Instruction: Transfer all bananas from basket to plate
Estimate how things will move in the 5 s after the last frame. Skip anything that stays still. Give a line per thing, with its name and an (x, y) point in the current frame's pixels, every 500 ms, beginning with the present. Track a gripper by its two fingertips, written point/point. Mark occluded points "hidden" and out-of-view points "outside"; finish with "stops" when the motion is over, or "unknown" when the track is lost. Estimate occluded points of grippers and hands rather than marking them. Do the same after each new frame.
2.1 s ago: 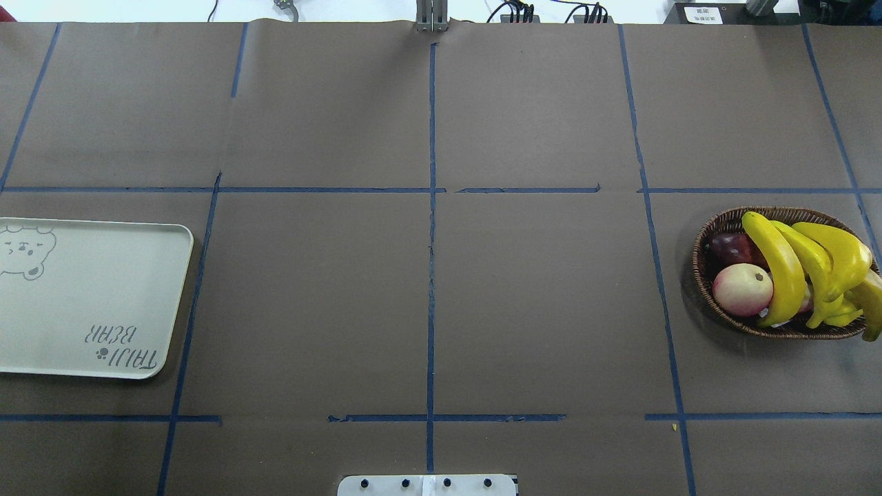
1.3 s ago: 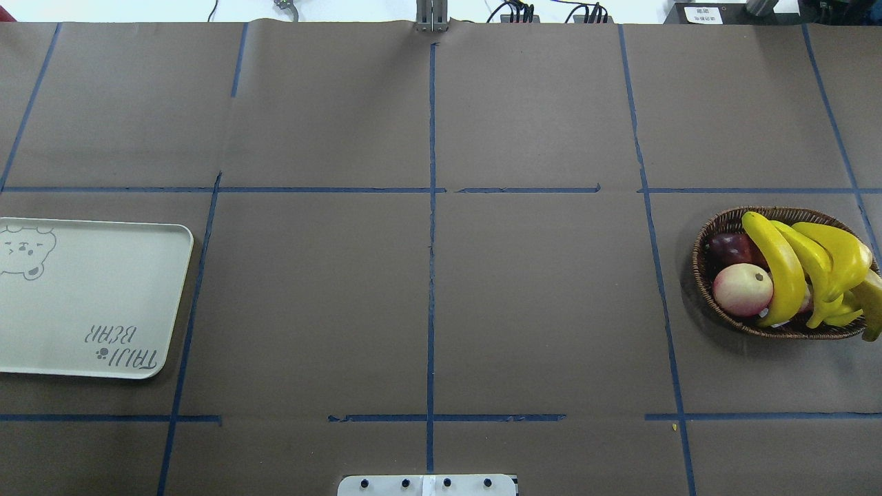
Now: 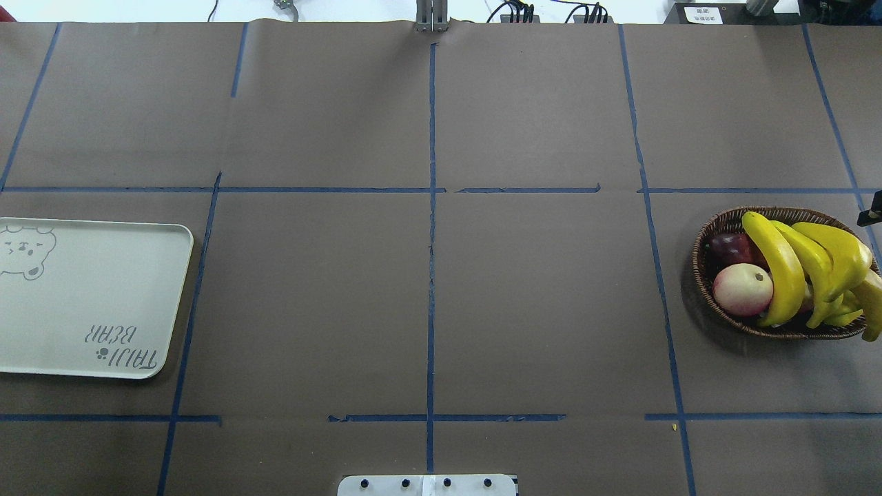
curved yellow banana: (838, 255) (838, 255) (838, 255) (835, 254) (833, 247) (843, 214) (807, 188) (728, 179) (642, 183) (595, 182) (535, 186)
robot's left gripper: outside outside outside outside outside outside outside outside outside/(41, 169) (133, 188)/(179, 157) (253, 187)/(297, 141)
robot's right gripper: (854, 221)/outside (838, 243)/(881, 263) (823, 252)/(863, 267) (817, 257)/(839, 265) (817, 250)/(839, 257) (833, 222)/(855, 226) (791, 197)/(812, 199) (709, 189)/(729, 192) (630, 196)/(648, 201) (568, 194)/(585, 202) (511, 195)/(527, 205)

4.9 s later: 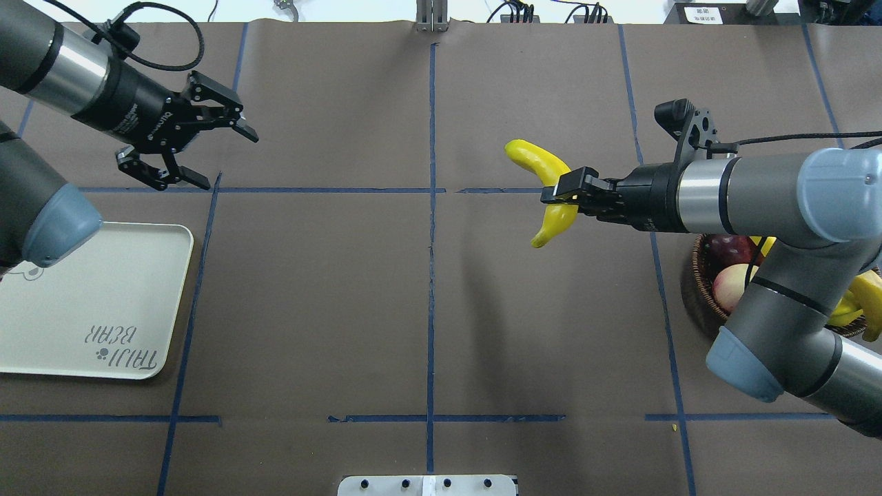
curved yellow banana: (550, 183) (468, 198) (432, 215) (423, 227) (417, 236) (415, 238) (387, 237) (319, 234) (217, 244) (90, 261) (19, 259)
robot's left gripper: (238, 186)/(282, 140) (319, 198)/(362, 148) (370, 208)/(411, 157) (390, 230)/(430, 181) (401, 228)/(431, 189) (411, 220)/(427, 199) (398, 220)/(414, 200) (327, 216)/(342, 199) (199, 226)/(216, 213) (68, 246)/(88, 238) (17, 260)/(37, 255)
robot's right gripper: (522, 195)/(538, 204) (454, 212)/(471, 220) (413, 231)/(431, 239) (404, 234)/(423, 241) (400, 243)/(419, 248) (394, 250)/(416, 254) (407, 240)/(453, 249) (488, 196)/(536, 212) (611, 178)/(660, 183) (748, 191)/(795, 178) (829, 212)/(874, 192)

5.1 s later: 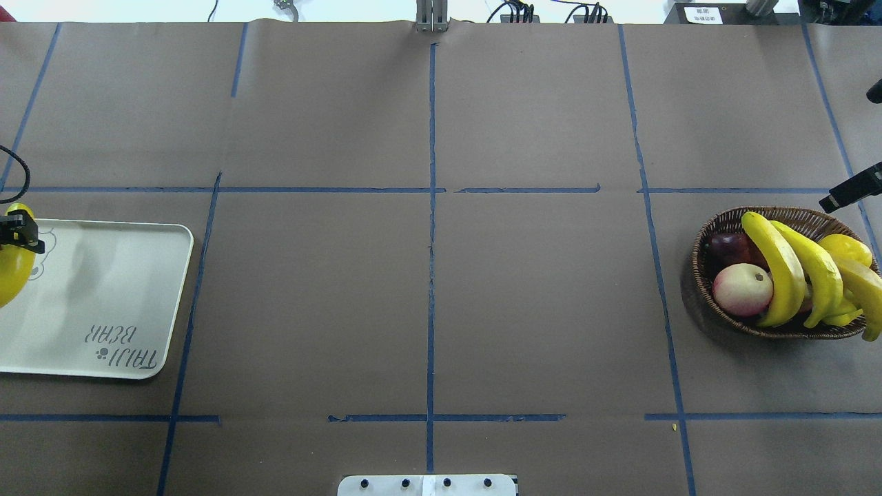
darker yellow banana: (865, 292) (865, 292) (865, 292) (865, 292) (866, 290) (867, 287) (857, 265) (851, 220) (798, 182) (674, 170) (581, 184)
robot's left gripper: (14, 261)/(34, 256) outside outside outside outside outside outside outside outside/(1, 204) (20, 200)/(59, 176) (127, 172)/(163, 133)
robot's right gripper: (832, 213)/(876, 192) (838, 213)/outside (857, 238)/outside (855, 283)/outside (851, 299)/(881, 277) (852, 297)/(867, 286) (858, 285)/(874, 274) (880, 244)/outside (805, 197)/(825, 192) (672, 183)/(693, 183) (523, 204)/(545, 208)

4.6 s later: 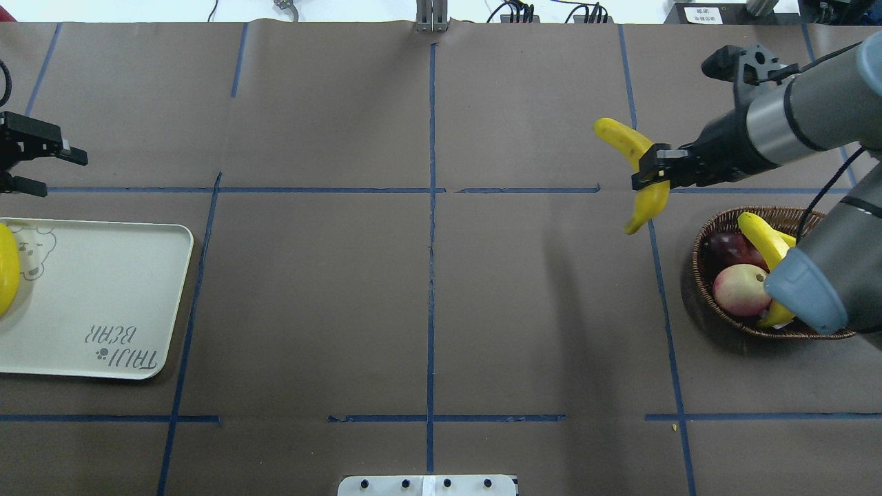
darker yellow banana: (641, 167) (558, 191) (476, 215) (417, 235) (385, 250) (367, 257) (361, 255) (356, 254) (273, 253) (87, 255) (36, 269)
robot's left gripper: (45, 193)/(83, 165) (160, 169)/(195, 125) (246, 173)/(281, 122) (324, 198)/(360, 145) (358, 235)/(394, 183) (381, 244)/(406, 206) (384, 237)/(396, 217) (360, 236)/(371, 218) (248, 209)/(259, 194) (113, 229)/(127, 219) (50, 249)/(66, 241)
robot's right gripper: (632, 185)/(653, 187) (494, 213)/(517, 218) (424, 245)/(449, 249) (373, 269)/(399, 272) (356, 271)/(383, 274) (355, 271)/(382, 274) (350, 265)/(396, 270) (405, 228)/(470, 241) (520, 203)/(580, 210) (652, 201)/(712, 192) (745, 219)/(802, 202)

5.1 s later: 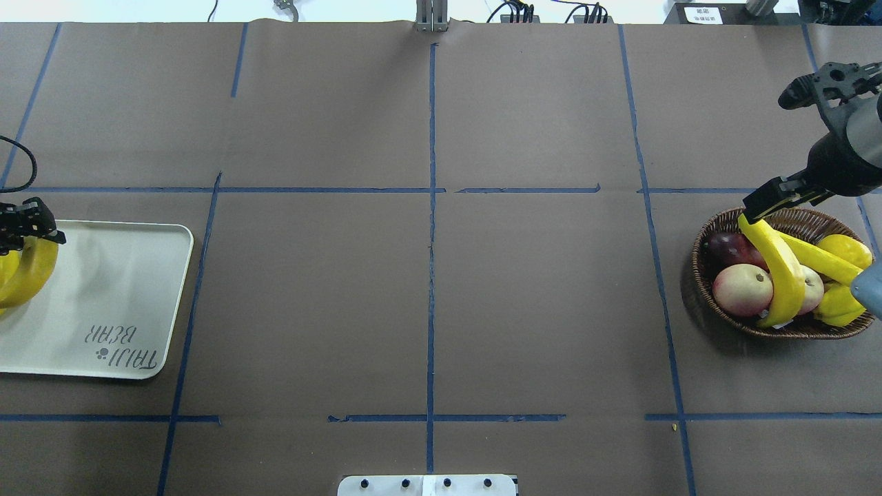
greenish yellow banana: (823, 260) (823, 260) (823, 260) (823, 260) (823, 260) (823, 260) (822, 243) (820, 216) (819, 190) (759, 150) (642, 143)
robot's left gripper: (44, 252)/(62, 244) outside/(22, 228) outside/(17, 205) outside/(17, 203) outside/(16, 202) outside/(16, 202) outside/(15, 203) outside/(17, 202) outside/(19, 200) (22, 201)/(63, 178) (111, 179)/(151, 144)
robot's right gripper: (749, 222)/(806, 204) (773, 240)/(830, 221) (800, 266)/(849, 244) (827, 271)/(869, 259) (831, 273)/(868, 266) (824, 280)/(854, 273) (821, 288)/(848, 282) (821, 275)/(841, 270) (833, 231)/(855, 225) (756, 177)/(781, 171) (650, 181)/(674, 173)

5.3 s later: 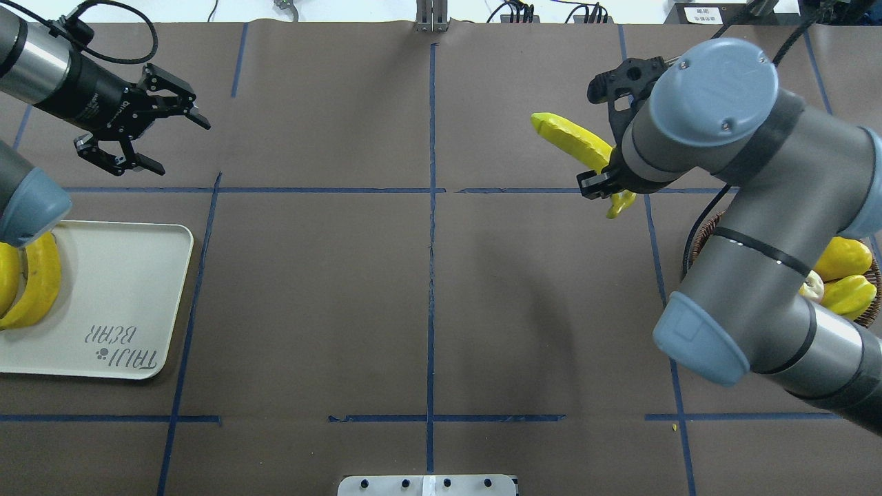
greenish yellow banana: (587, 156) (515, 184) (467, 198) (441, 209) (437, 214) (434, 223) (433, 226) (436, 227) (436, 227) (449, 233) (488, 251)
robot's left gripper: (163, 170)/(205, 129) (230, 168)/(276, 124) (299, 185)/(348, 141) (356, 213)/(404, 169) (376, 232)/(423, 189) (386, 240)/(428, 199) (393, 235)/(423, 205) (397, 232)/(419, 210) (398, 230)/(418, 211) (384, 238)/(423, 201) (360, 242)/(404, 201)
robot's right gripper: (601, 193)/(626, 185) (537, 225)/(563, 217) (485, 244)/(510, 235) (453, 256)/(477, 248) (447, 257)/(471, 250) (441, 261)/(466, 253) (440, 260)/(465, 252) (442, 256)/(467, 248) (443, 256)/(467, 248) (435, 259)/(474, 246) (424, 263)/(482, 245)

